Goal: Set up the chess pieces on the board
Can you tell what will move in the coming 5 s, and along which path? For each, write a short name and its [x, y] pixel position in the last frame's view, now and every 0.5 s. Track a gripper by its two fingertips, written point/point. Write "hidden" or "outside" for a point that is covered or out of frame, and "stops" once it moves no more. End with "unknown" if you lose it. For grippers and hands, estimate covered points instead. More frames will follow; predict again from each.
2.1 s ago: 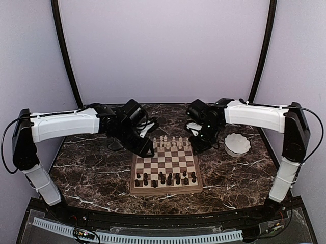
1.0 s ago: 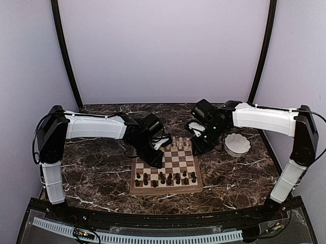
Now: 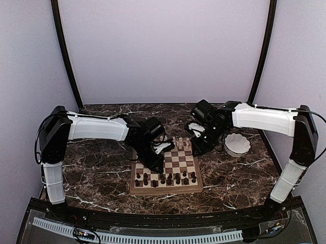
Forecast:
robot's left gripper: [161, 172]/[162, 173] [153, 153]/[158, 156] [116, 156]/[123, 157] [98, 152]/[107, 150] [95, 163]/[104, 161] [93, 159]/[102, 156] [91, 160]/[100, 157] [91, 160]/[100, 157] [92, 161]/[100, 158] stops
robot's right gripper: [193, 155]/[197, 154] [193, 155]/[196, 154] [177, 143]/[181, 140] [126, 159]/[130, 154] [121, 176]/[126, 172] [123, 185]/[128, 181] [122, 187]/[127, 182] [121, 186]/[126, 182] [119, 185]/[125, 181] [121, 184]/[125, 181] [123, 183]/[125, 181]

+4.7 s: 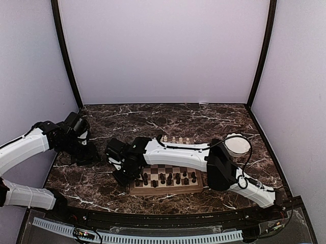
black pawn: [128, 188] [129, 187] hidden hidden hidden hidden [143, 136] [149, 151] hidden hidden hidden
robot's left gripper: [92, 163]/[100, 160] [93, 161]/[101, 158] [105, 138]/[113, 134] [130, 135]/[133, 129] [137, 141]/[139, 135] [138, 143]/[140, 139] [139, 139]/[140, 137] [150, 151]/[151, 152] [156, 165]/[157, 167] [159, 172]/[160, 174] [157, 174]/[159, 176]
robot's right gripper: [121, 184]/[125, 181] [125, 182]/[127, 180] [129, 164]/[131, 162] [141, 146]/[143, 143] [142, 144]/[144, 142] [141, 142]/[143, 140] [140, 144]/[145, 139] [189, 134]/[199, 130] [192, 142]/[201, 139] stops

